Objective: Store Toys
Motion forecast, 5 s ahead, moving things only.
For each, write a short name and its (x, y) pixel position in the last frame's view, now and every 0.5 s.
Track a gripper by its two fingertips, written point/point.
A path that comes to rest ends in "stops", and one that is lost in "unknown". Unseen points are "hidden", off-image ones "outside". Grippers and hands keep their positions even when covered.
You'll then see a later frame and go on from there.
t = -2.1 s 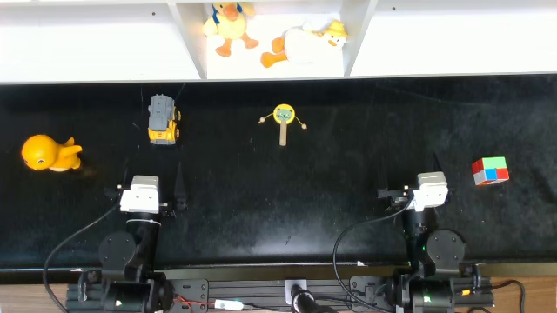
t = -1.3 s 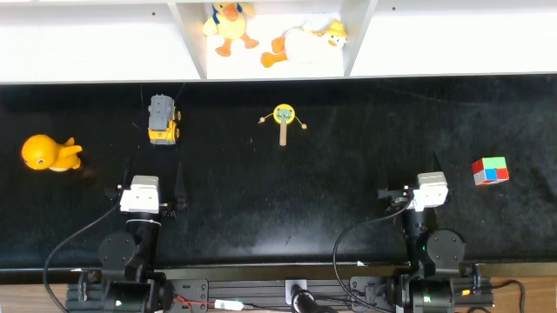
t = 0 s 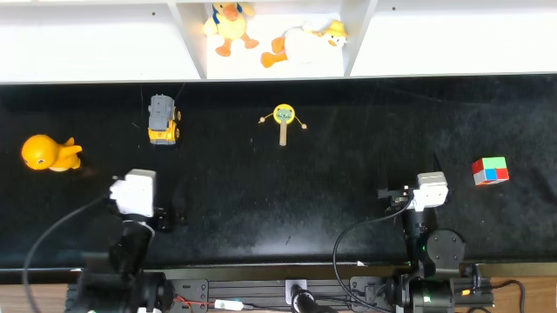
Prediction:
orange rubber duck toy: (50, 154) (50, 154) (50, 154) (50, 154) (50, 154) (49, 152) (47, 151) (46, 152) (54, 151) (64, 127) (54, 90)
robot's left gripper: (137, 172)/(184, 177) (97, 179)/(147, 175) (72, 167)/(117, 162) (40, 187)/(89, 181) (42, 184)/(88, 177) (11, 189)/(55, 173) (8, 159)/(52, 149) (24, 154)/(42, 151) (33, 156)/(45, 152) (47, 127)/(55, 125) (42, 93)/(48, 91)

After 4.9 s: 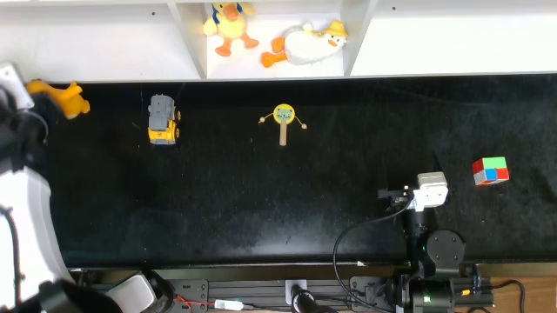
orange rubber duck toy: (57, 98) (45, 56) stops
robot's left gripper: (39, 100)/(46, 98) (28, 57)/(34, 55) (31, 55)/(36, 53) (32, 51)/(39, 49) (22, 51)/(50, 42) (19, 54)/(66, 40) (20, 92)/(72, 76) (109, 135)/(154, 123) (131, 128)/(171, 115) (140, 129)/(178, 119) (142, 123)/(173, 120)

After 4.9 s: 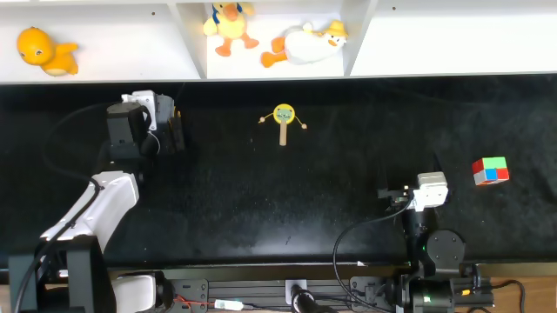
yellow and grey toy truck: (164, 120) (159, 119) (152, 123) (148, 104) (151, 62) (153, 50) stops
robot's left gripper: (139, 125)/(177, 121) (147, 120)/(168, 118) (138, 125)/(160, 123) (132, 107)/(155, 106) (135, 59)/(158, 58) (130, 48)/(170, 46) (118, 85)/(164, 82) (113, 136)/(164, 136) (133, 160)/(181, 165) (138, 158)/(185, 163) (138, 159)/(185, 163)

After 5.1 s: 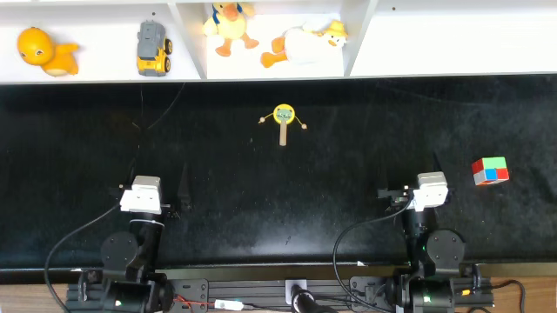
yellow rattle drum with wooden handle: (284, 121) (284, 121) (284, 121) (284, 121) hidden hidden hidden hidden hidden hidden (395, 64)
robot's right gripper: (383, 158)/(433, 153) (376, 158)/(422, 157) (333, 154)/(377, 151) (288, 144)/(330, 143) (272, 135)/(312, 137) (272, 135)/(299, 134) (282, 136)/(291, 136) (305, 152)/(310, 152) (374, 151)/(379, 152) (406, 117)/(412, 117) (393, 69)/(399, 69)

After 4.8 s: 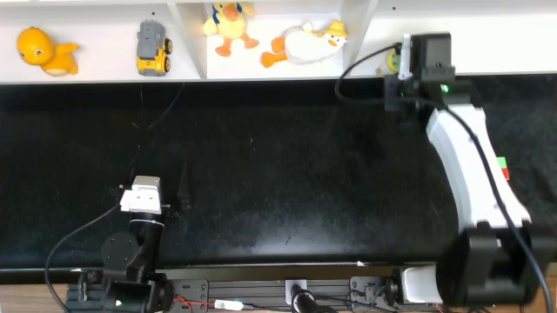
yellow rattle drum with wooden handle: (398, 69) (391, 57) (385, 45) stops
robot's right gripper: (399, 87)/(405, 86) (388, 55)/(394, 54) (379, 69)/(397, 66) (385, 137)/(432, 131) (392, 178)/(440, 176) (398, 156)/(447, 154) (457, 174)/(508, 178) (466, 201)/(515, 199) (464, 201)/(509, 195) (469, 188)/(513, 178) (472, 177)/(513, 173)

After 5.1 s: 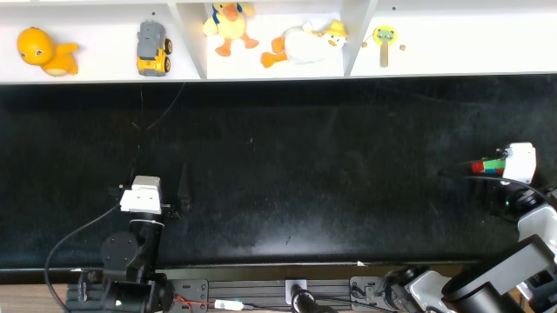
multicoloured puzzle cube: (490, 171) (489, 171) (495, 123) (493, 88) (481, 70) (472, 57) stops
robot's right gripper: (476, 177)/(510, 174) (482, 174)/(505, 175) (491, 136)/(515, 135) (483, 81)/(507, 79) (471, 54)/(494, 50) (460, 60)/(503, 55) (451, 97)/(499, 94) (382, 107)/(428, 102) (379, 155)/(426, 152) (393, 155)/(443, 155) (397, 155)/(447, 156)

